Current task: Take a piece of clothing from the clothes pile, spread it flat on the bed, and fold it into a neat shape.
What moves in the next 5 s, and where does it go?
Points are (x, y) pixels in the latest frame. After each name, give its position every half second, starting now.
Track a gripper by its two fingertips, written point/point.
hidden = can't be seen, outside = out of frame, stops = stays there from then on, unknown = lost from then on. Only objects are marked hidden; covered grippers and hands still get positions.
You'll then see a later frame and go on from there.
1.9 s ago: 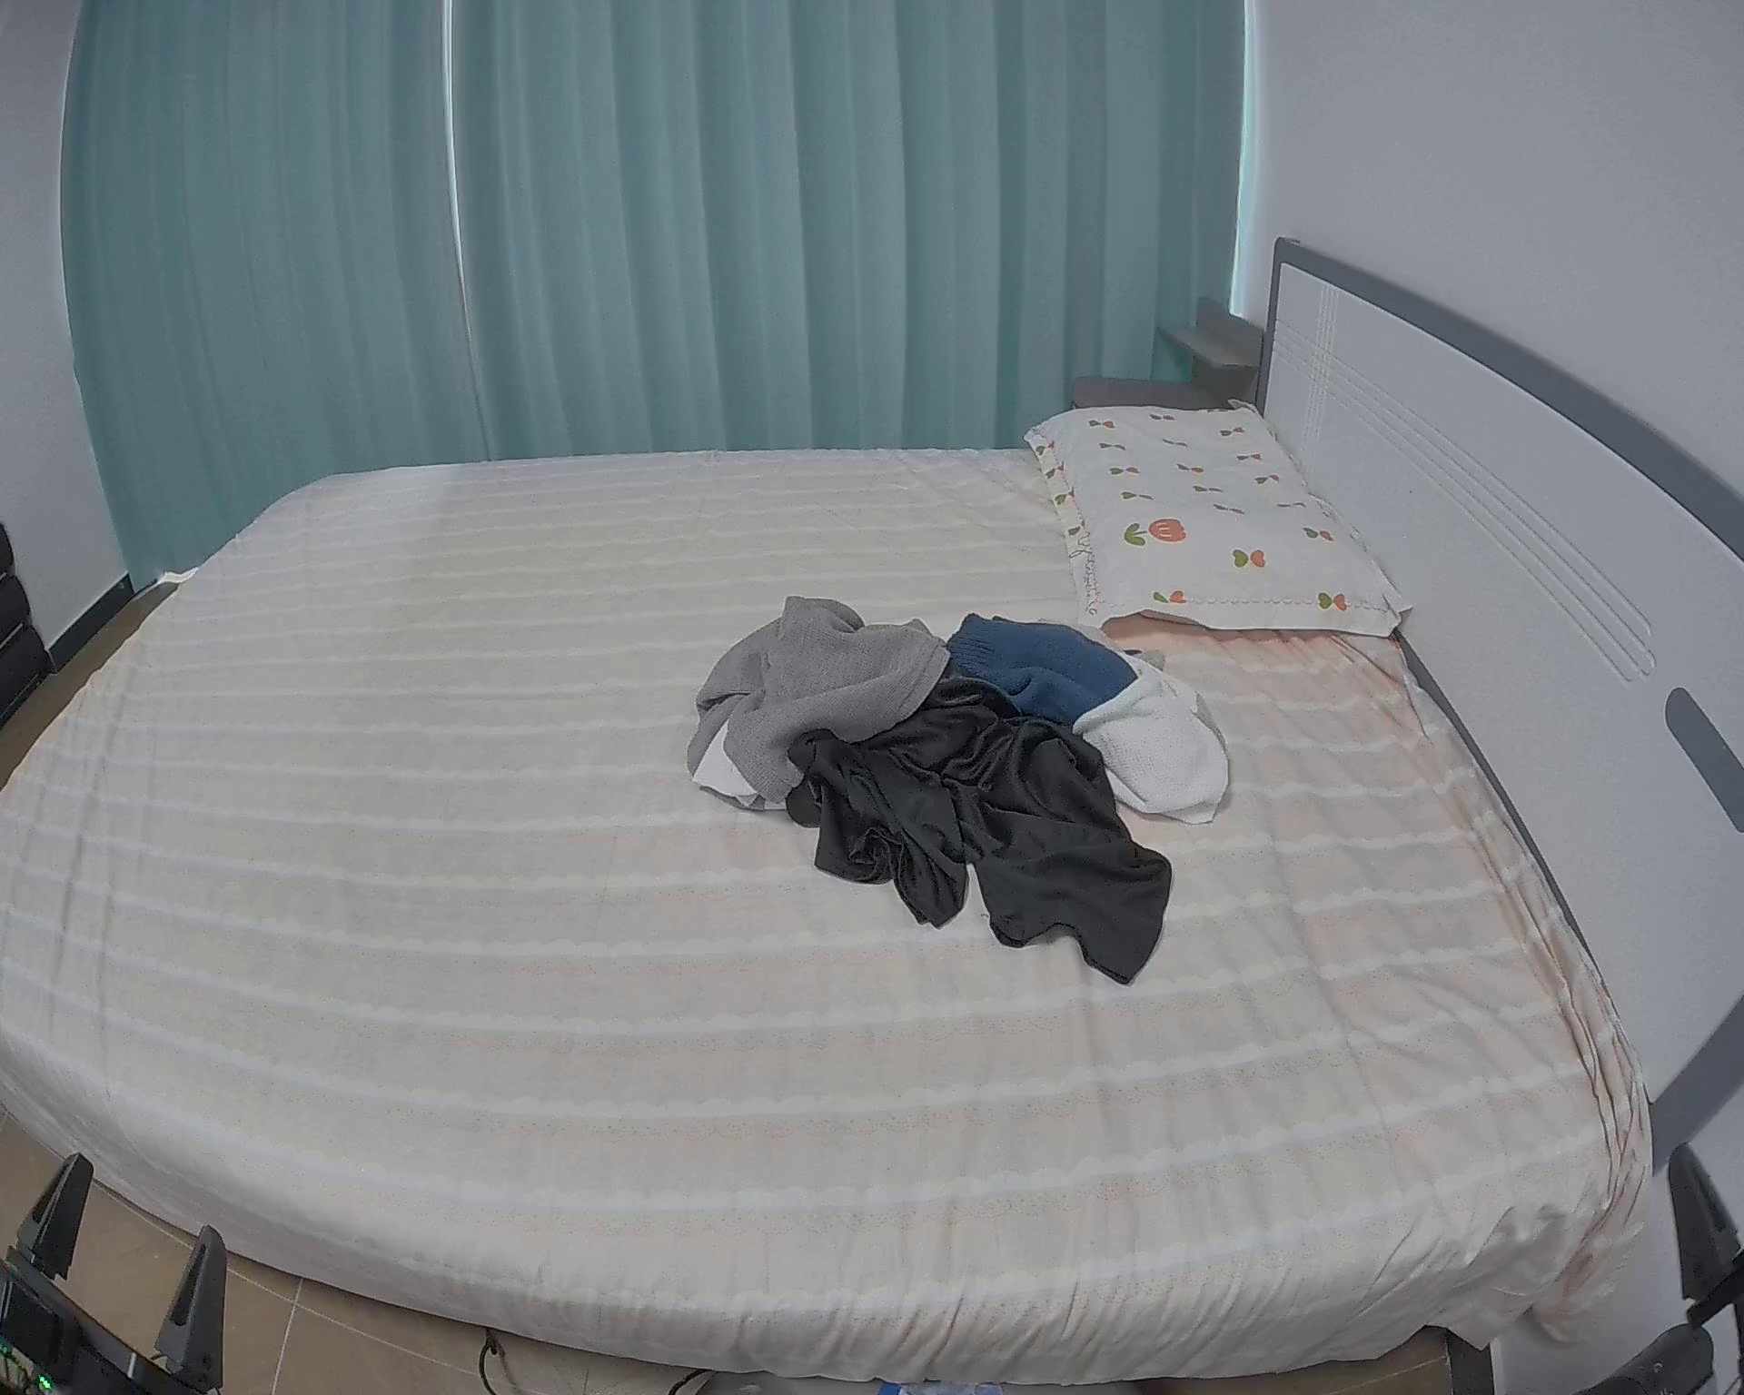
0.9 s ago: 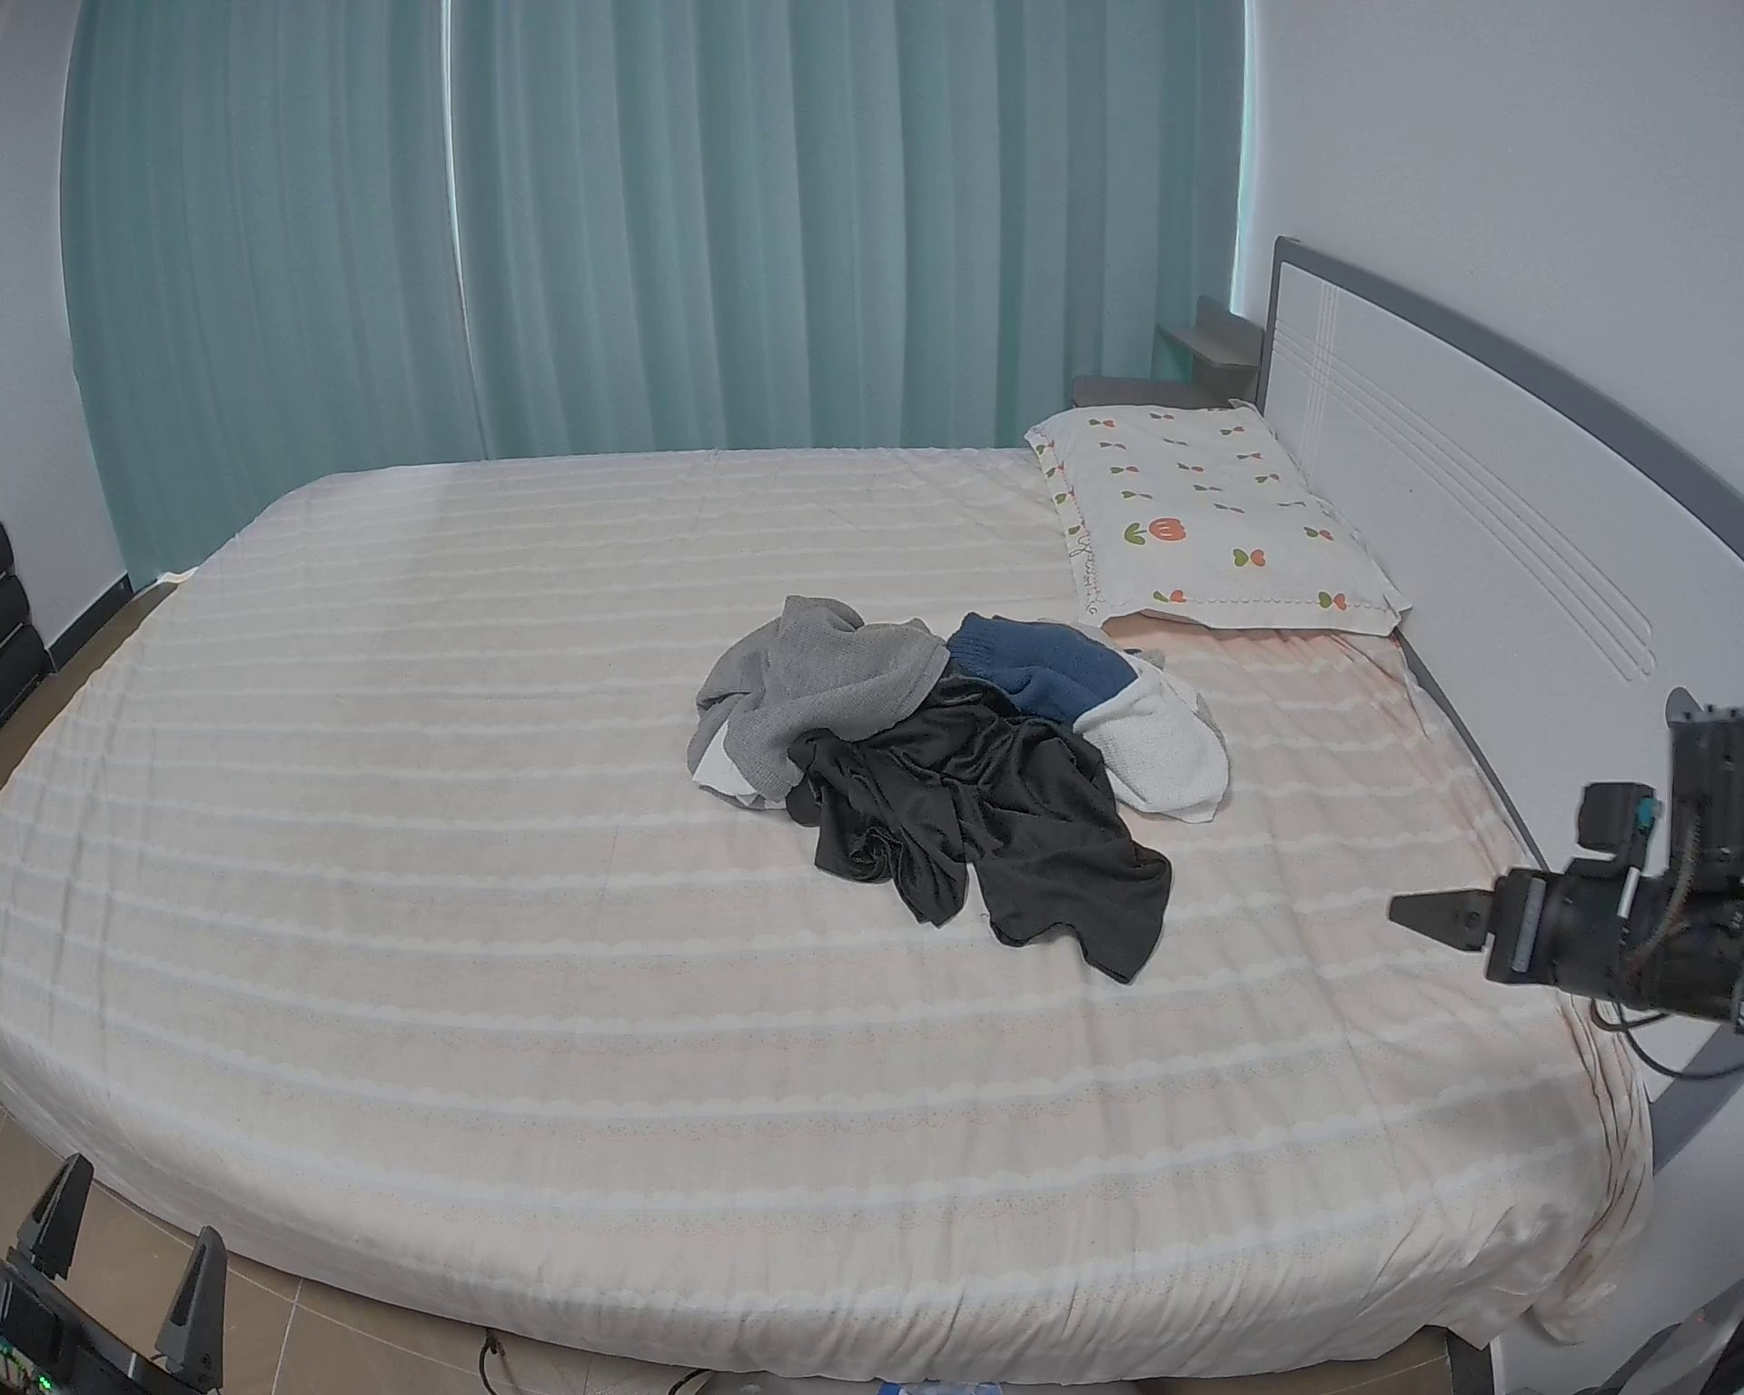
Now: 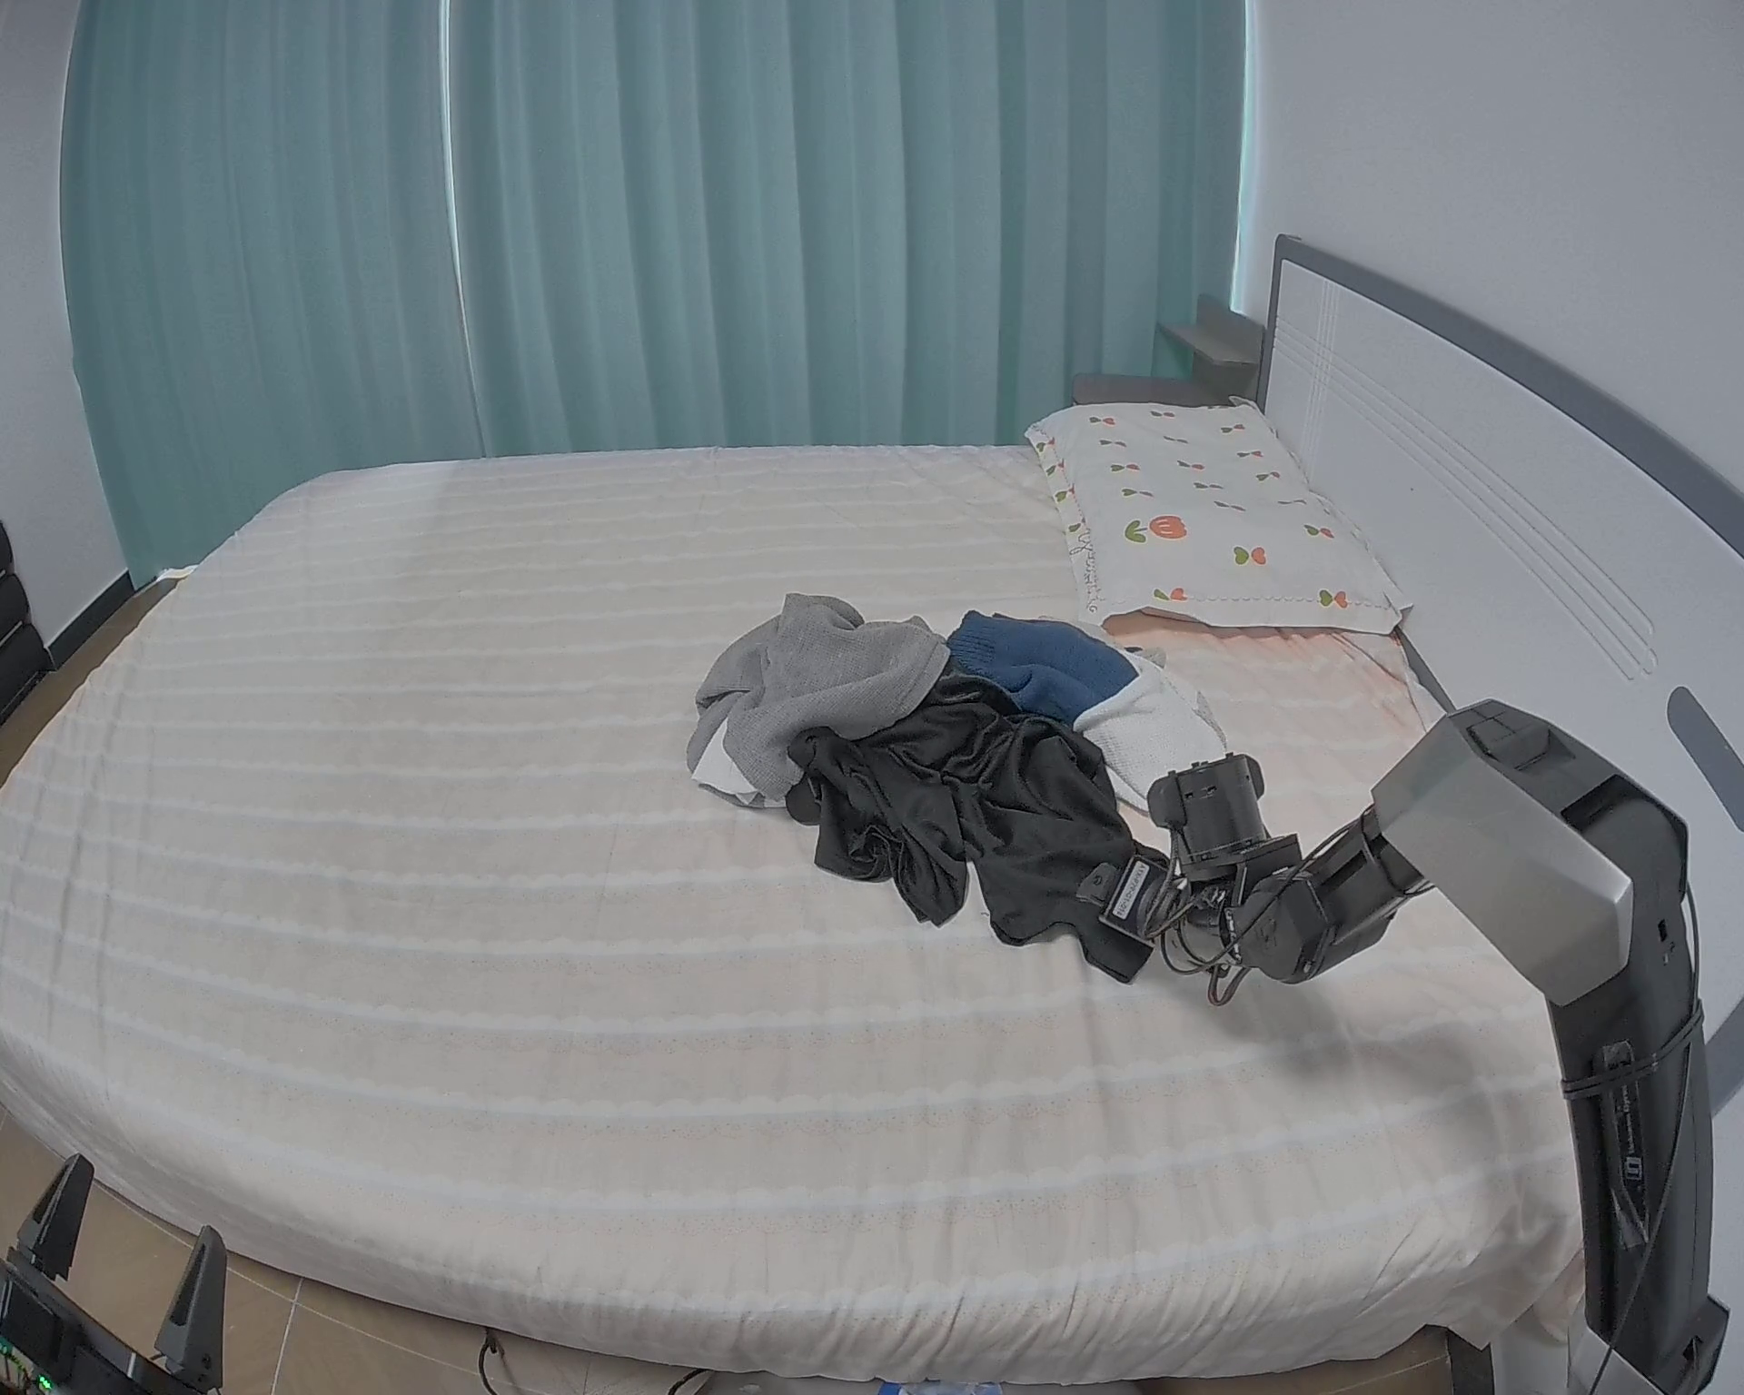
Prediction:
black T-shirt: (992, 828) (992, 828) (992, 828) (992, 831) (1021, 847) (1113, 902) (1148, 930) (1146, 966) (1153, 985) stops
robot's left gripper: (90, 1163)/(214, 1233) (90, 1163)/(213, 1233) (90, 1163)/(213, 1233) (90, 1163)/(213, 1233) (92, 1161)/(219, 1238) outside/(79, 1068) (275, 910)/(401, 978) (659, 1007)/(814, 1039) (859, 1017)/(1000, 1007) (859, 975)/(980, 941) (888, 962)/(1004, 935)
robot's right gripper: (1092, 878)/(1186, 929) (1076, 871)/(1164, 927) (1085, 880)/(1134, 915) (1116, 895)/(1121, 899) (1154, 885)/(1159, 891) (1243, 732)/(1246, 739) (1250, 734)/(1252, 741) (1234, 765)/(1235, 772) (1256, 790)/(1258, 797) (1275, 771)/(1277, 778) (1271, 777)/(1273, 784)

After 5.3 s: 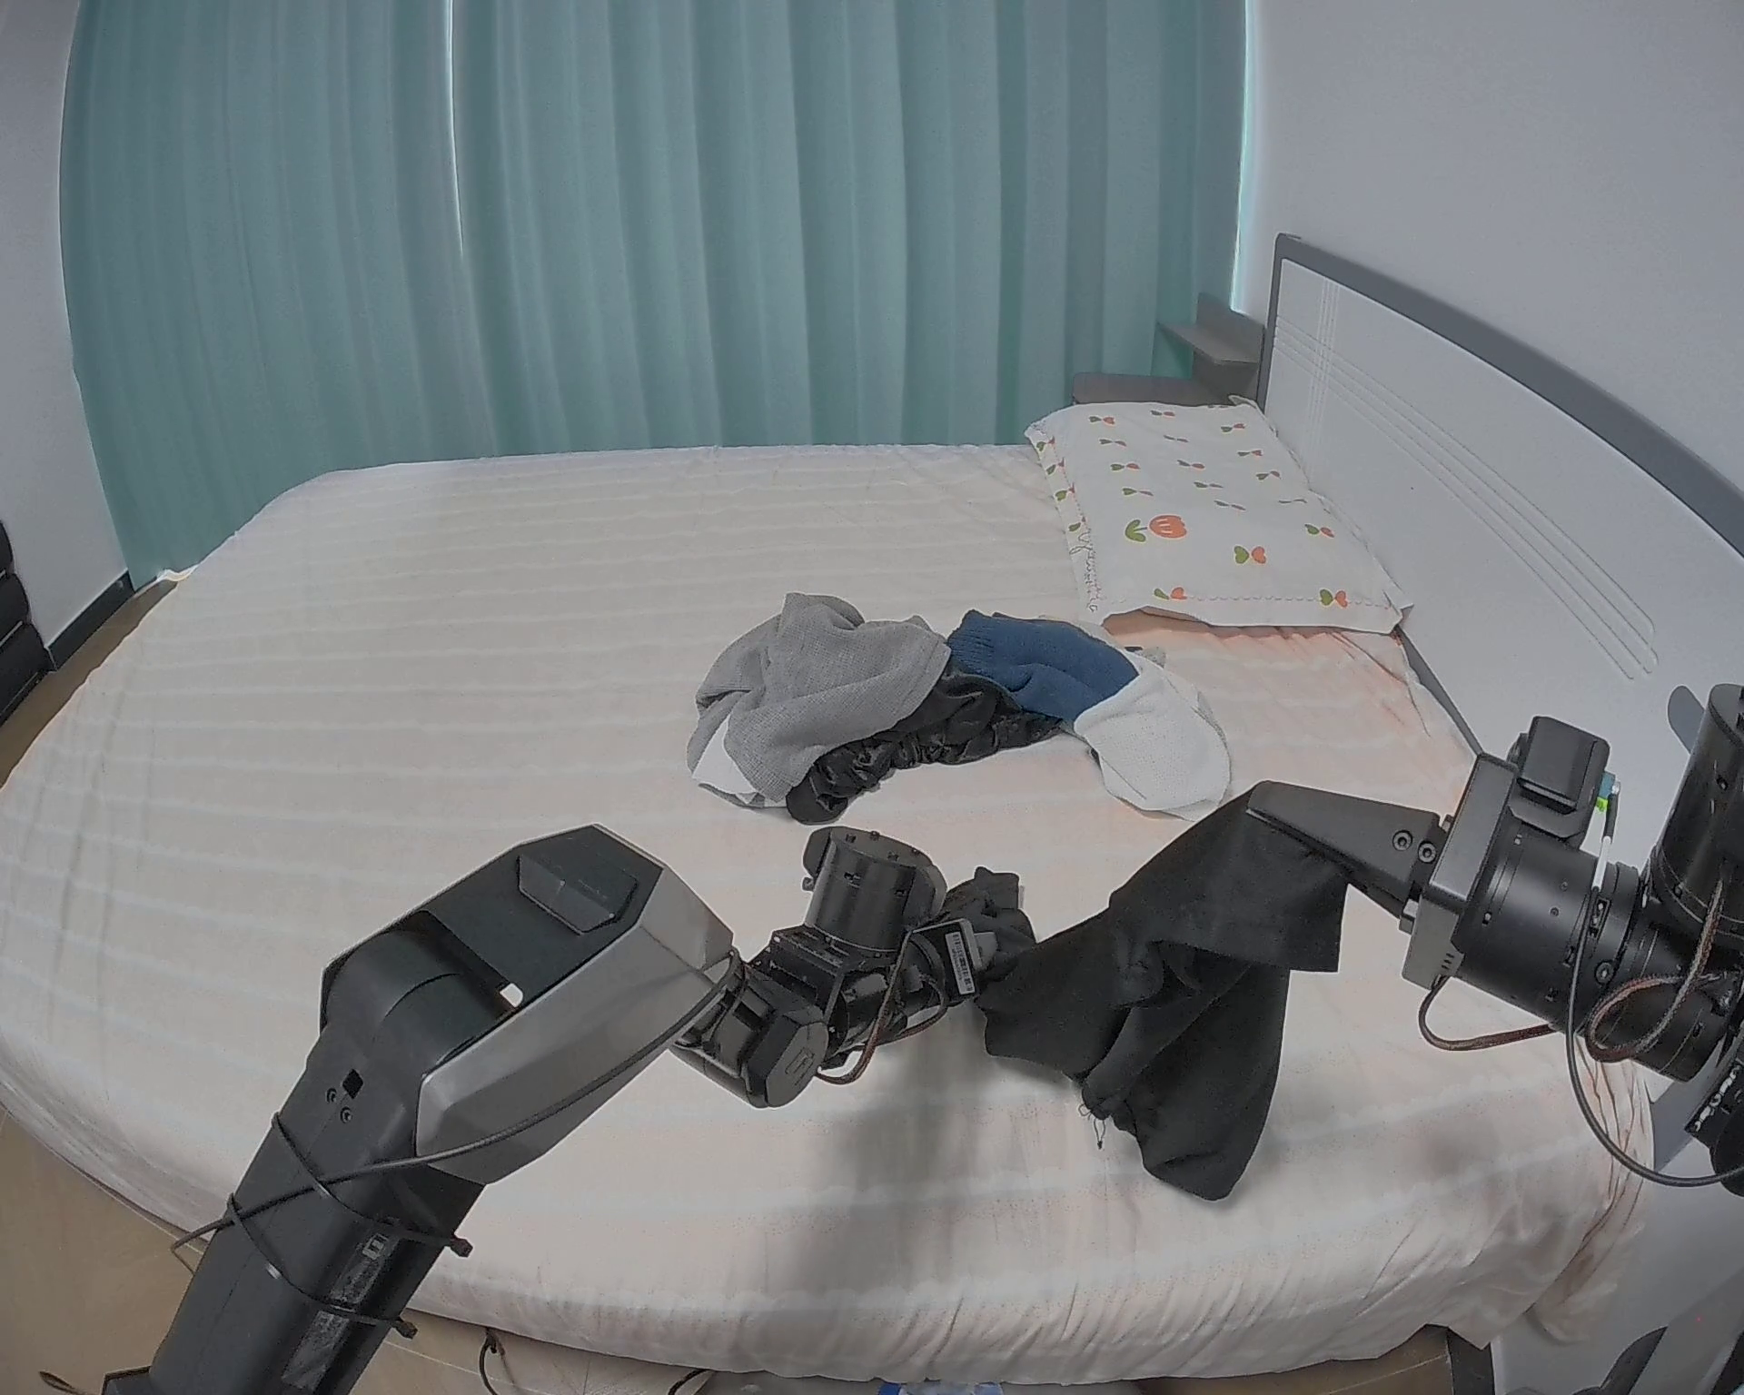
black T-shirt: (1161, 986) (1139, 978) (1063, 896) (1071, 809) (1046, 884) (1021, 959) (1012, 978) stops
robot's left gripper: (905, 960)/(983, 941) (896, 918)/(904, 915) (787, 778)/(796, 772) (676, 730)/(684, 721) (668, 897)/(675, 889) (697, 949)/(704, 942) (744, 956)/(751, 949) (744, 960)/(769, 930) (679, 961)/(753, 874) (699, 1038)/(807, 986) (763, 1117)/(882, 1062)
robot's right gripper: (1271, 777)/(1273, 784) (1268, 785)/(1270, 791) (1241, 568)/(1244, 576) (1300, 439)/(1302, 447) (1257, 729)/(1258, 736) (1268, 724)/(1269, 731) (1279, 708)/(1280, 714) (1268, 725)/(1270, 731) (1258, 741)/(1260, 747) stops

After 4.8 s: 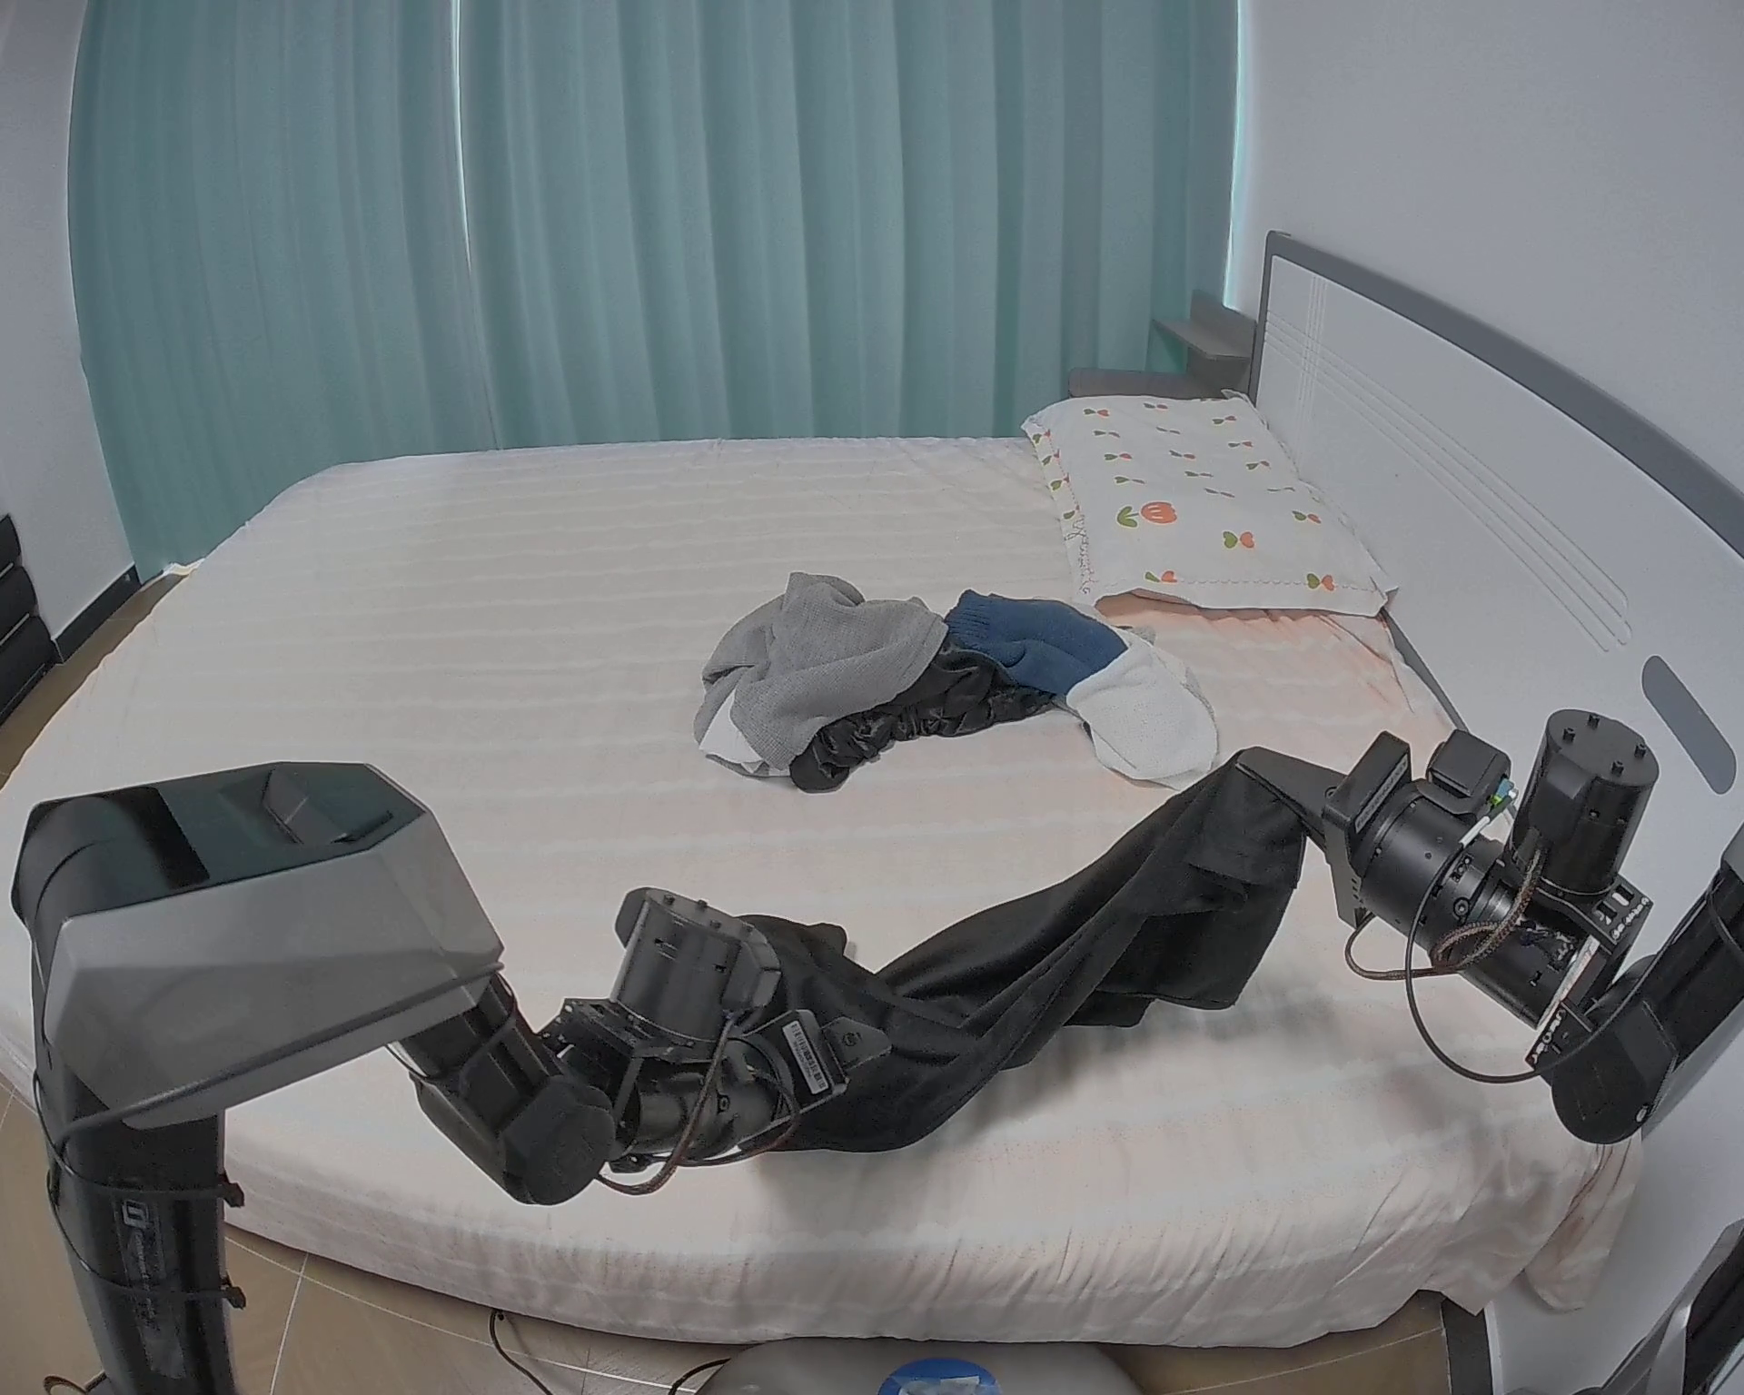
black T-shirt: (1003, 973) (1003, 973) (1003, 973) (1004, 973) (1009, 968) (1016, 958) (1014, 922) (1004, 893) (989, 896) (990, 893) (1014, 885)
robot's left gripper: (762, 1105)/(876, 1045) (759, 1117)/(880, 1064) (723, 1111)/(846, 1057) (697, 1131)/(822, 1086) (726, 1106)/(803, 1085) (751, 1054)/(758, 1051) (696, 807)/(700, 801) (621, 803)/(625, 797) (612, 799)/(615, 792) (593, 783)/(595, 776) (585, 764)/(588, 757)
robot's right gripper: (1255, 745)/(1257, 752) (1264, 735)/(1266, 742) (1266, 733)/(1268, 740) (1265, 736)/(1267, 742) (1264, 737)/(1266, 743) (1266, 735)/(1268, 741) (1309, 613)/(1311, 620) (1309, 658)/(1311, 664) (1278, 703)/(1280, 709) (1273, 700)/(1275, 706) (1276, 684)/(1278, 690)

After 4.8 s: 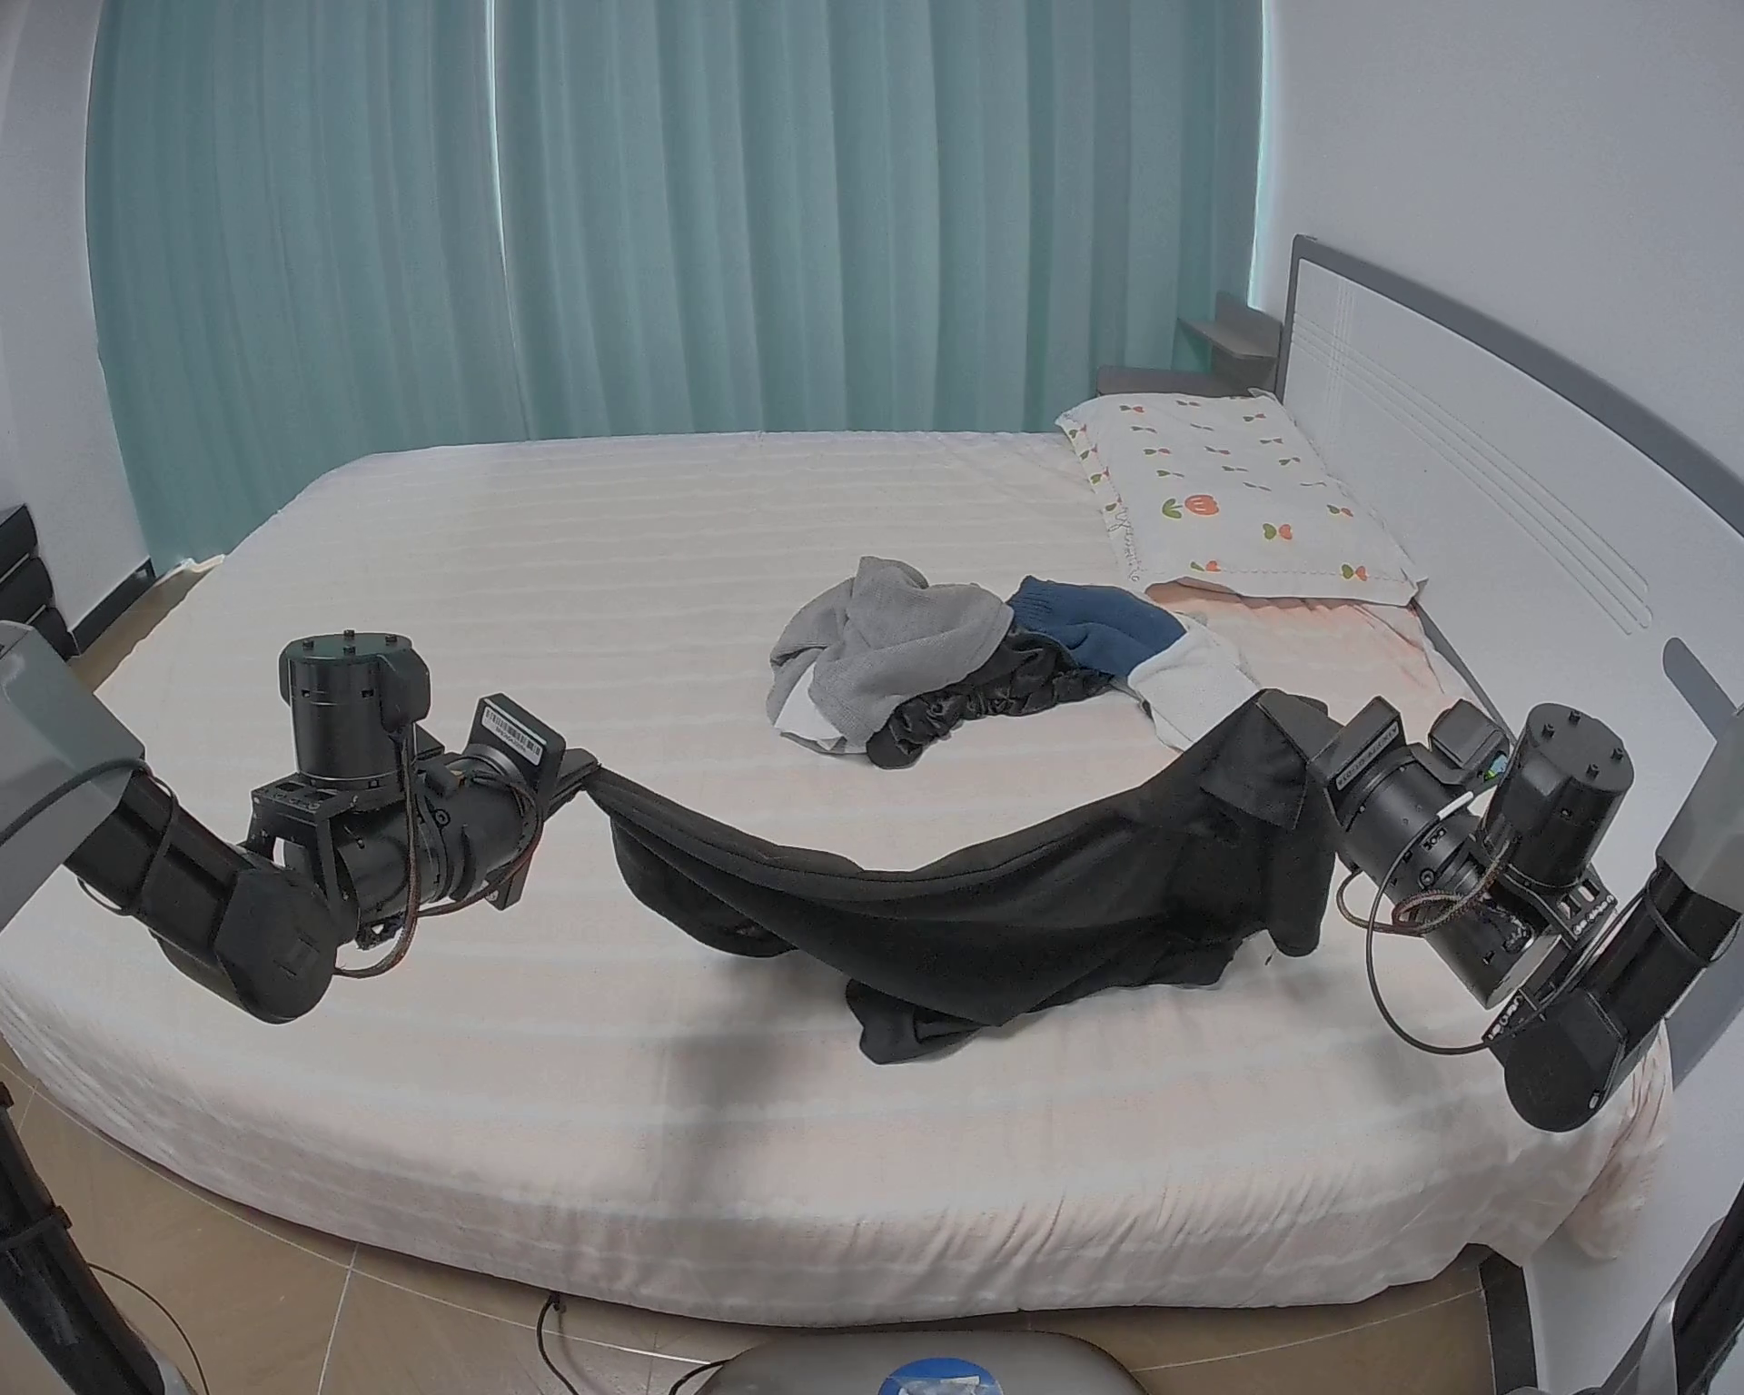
black T-shirt: (1003, 888) (1030, 880) (1042, 880) (1053, 880) (1058, 880) (1064, 880) (1077, 859) (1087, 767) (1051, 711) (1000, 797) (986, 887)
robot's left gripper: (589, 772)/(591, 765) (575, 750)/(578, 743) (564, 739)/(567, 731) (564, 738)/(567, 730) (564, 740)/(567, 732) (612, 771)/(615, 764) (615, 774)/(619, 766) (547, 628)/(550, 618) (509, 443)/(512, 434) (593, 525)/(597, 517) (685, 620)/(688, 613)
robot's right gripper: (1277, 688)/(1280, 694) (1273, 659)/(1276, 665) (1272, 649)/(1275, 655) (1285, 663)/(1288, 670) (1300, 639)/(1302, 646) (1297, 653)/(1299, 660) (1359, 606)/(1361, 613) (1512, 372)/(1514, 381) (1508, 140)/(1511, 149) (1366, 277)/(1371, 284) (1287, 487)/(1291, 492)

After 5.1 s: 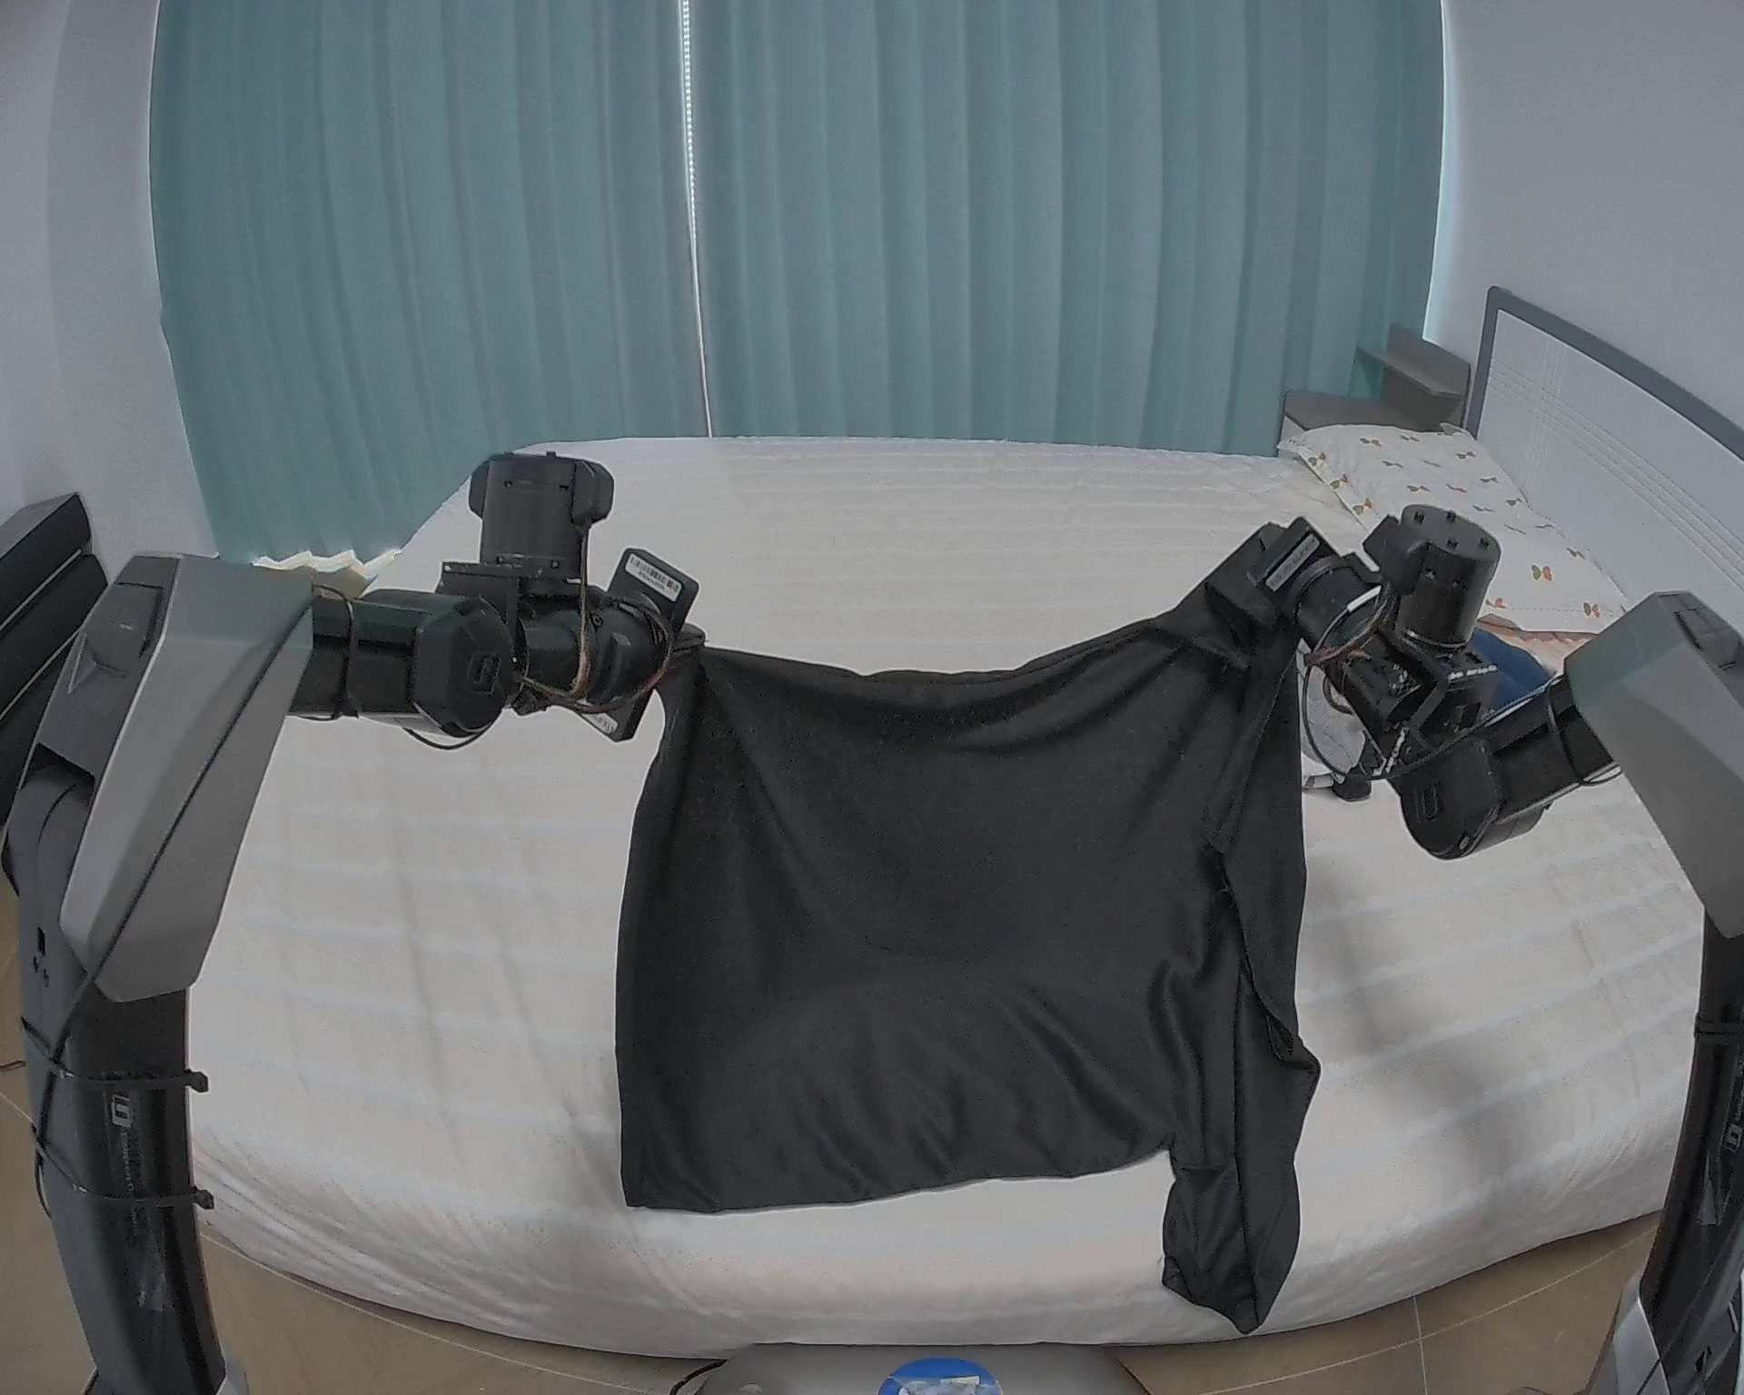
black T-shirt: (984, 910) (995, 1000) (989, 1033) (988, 1020) (987, 1007) (986, 996) stops
robot's left gripper: (694, 649)/(697, 642) (722, 752)/(739, 722) (684, 880)/(747, 781) (651, 943)/(720, 841) (628, 1024)/(696, 919) (600, 1082)/(688, 995) (604, 1132)/(712, 1070) (617, 1161)/(731, 1108) (669, 1145)/(696, 1133) (637, 1115)/(643, 1111) (620, 1118)/(626, 1115)
robot's right gripper: (1276, 524)/(1281, 529) (1230, 649)/(1252, 667) (1252, 738)/(1325, 794) (1283, 773)/(1355, 832) (1280, 879)/(1337, 958) (1281, 932)/(1337, 1013) (1272, 964)/(1337, 1034) (1270, 975)/(1336, 1044) (1266, 995)/(1336, 1056) (1236, 1019)/(1319, 1066) (1224, 1036)/(1327, 1054)

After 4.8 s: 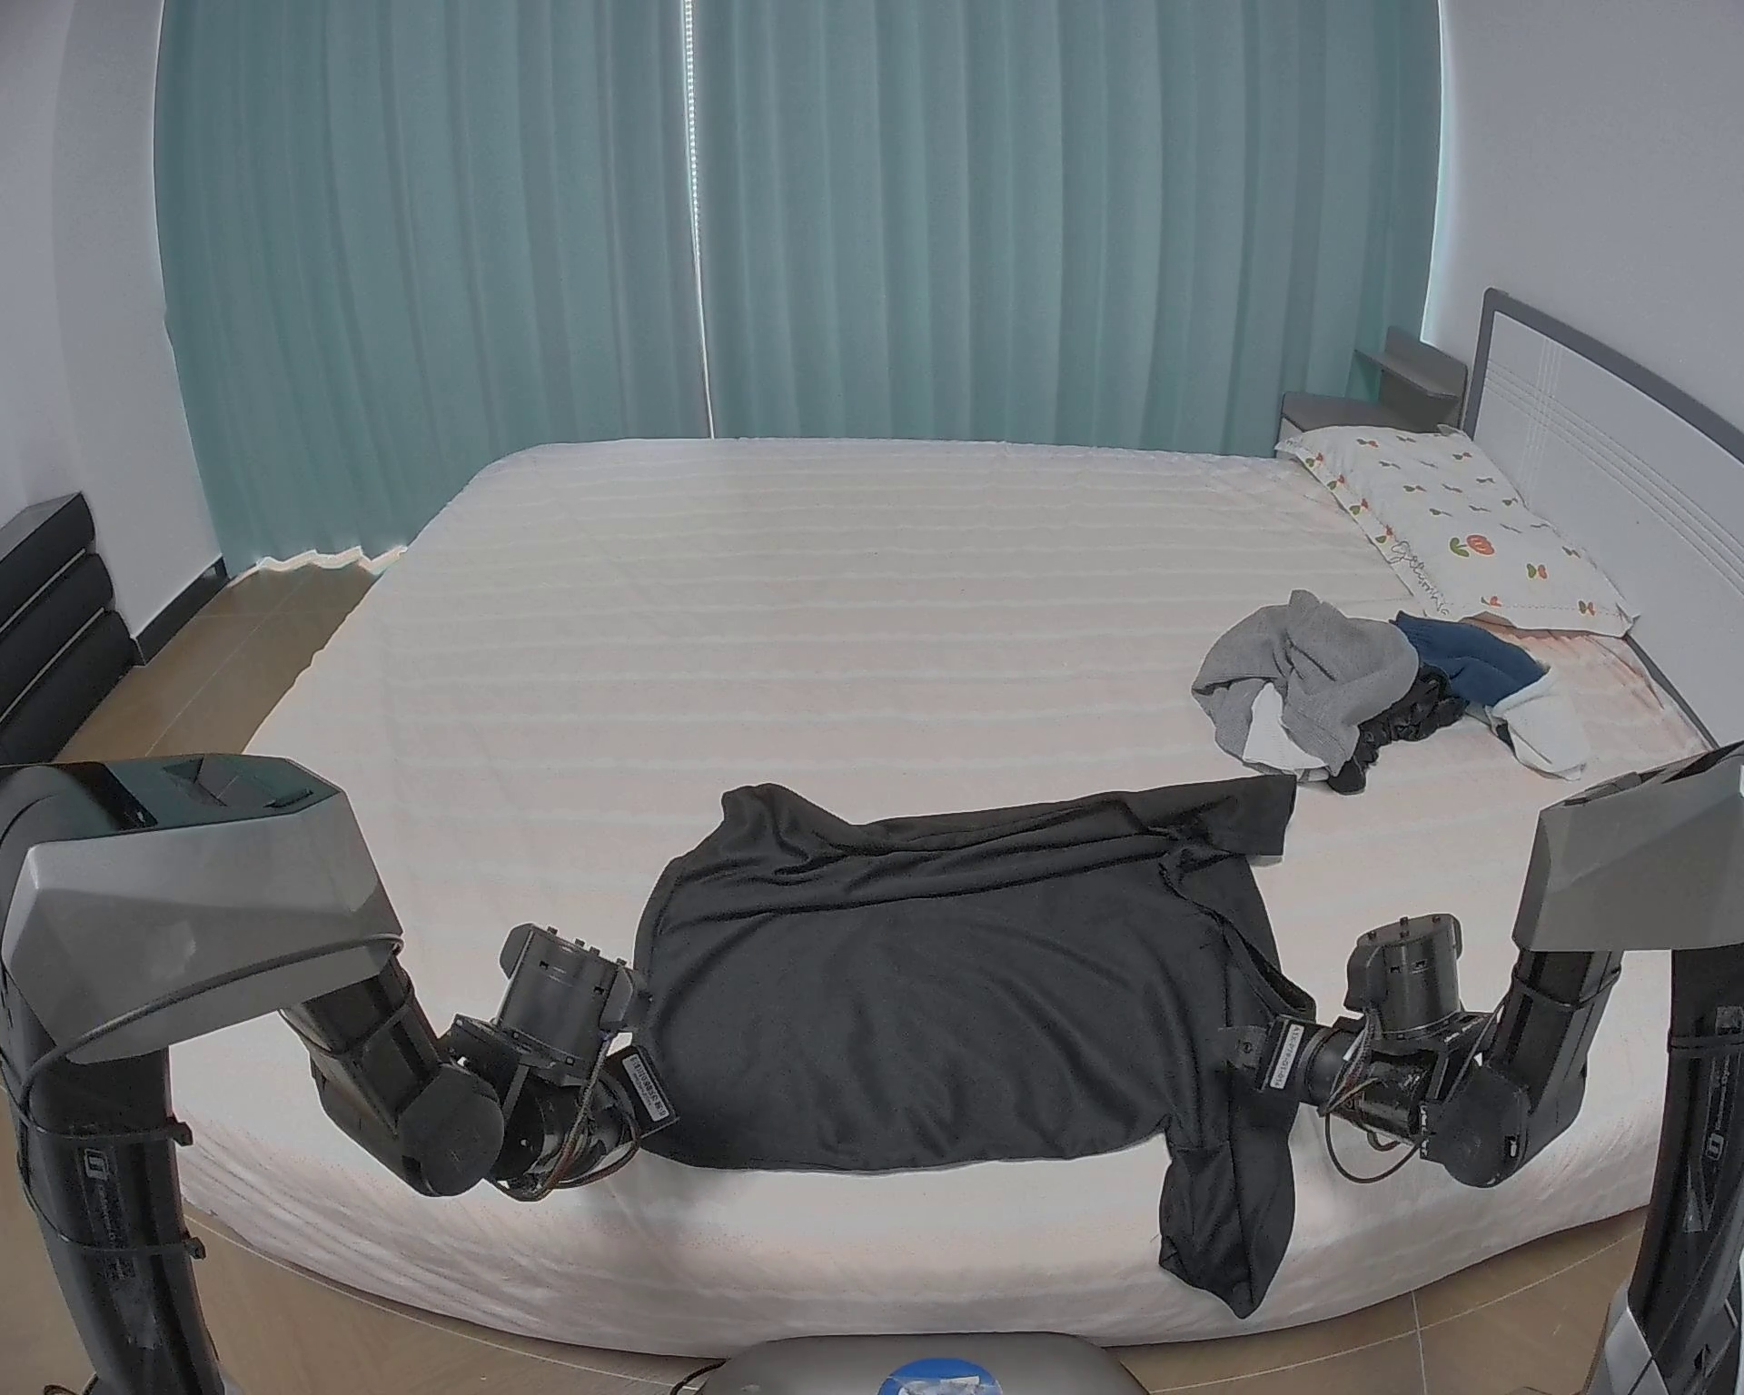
black T-shirt: (989, 992) (989, 992) (996, 995) (1006, 1000) (1006, 997) (1007, 996) (984, 1000) (951, 1009) stops
robot's left gripper: (624, 1114)/(630, 1111) (618, 1124)/(625, 1121) (617, 1128)/(623, 1125) (607, 1125)/(614, 1123) (602, 1105)/(608, 1102) (609, 1076)/(615, 1072) (638, 1091)/(644, 1087) (609, 1110)/(616, 1106) (584, 1094)/(590, 1090) (572, 1089)/(579, 1086) (567, 1088)/(573, 1085)
robot's right gripper: (1226, 1023)/(1326, 1049) (1216, 1051)/(1322, 1059) (1315, 1072)/(1412, 1079) (1406, 1041)/(1486, 1052) (1356, 1067)/(1427, 1089) (1329, 1065)/(1395, 1098) (1322, 1107)/(1390, 1137) (1293, 1123)/(1364, 1149) (1239, 1078)/(1313, 1094) (1271, 1002)/(1274, 1003) (1251, 982)/(1323, 1017)

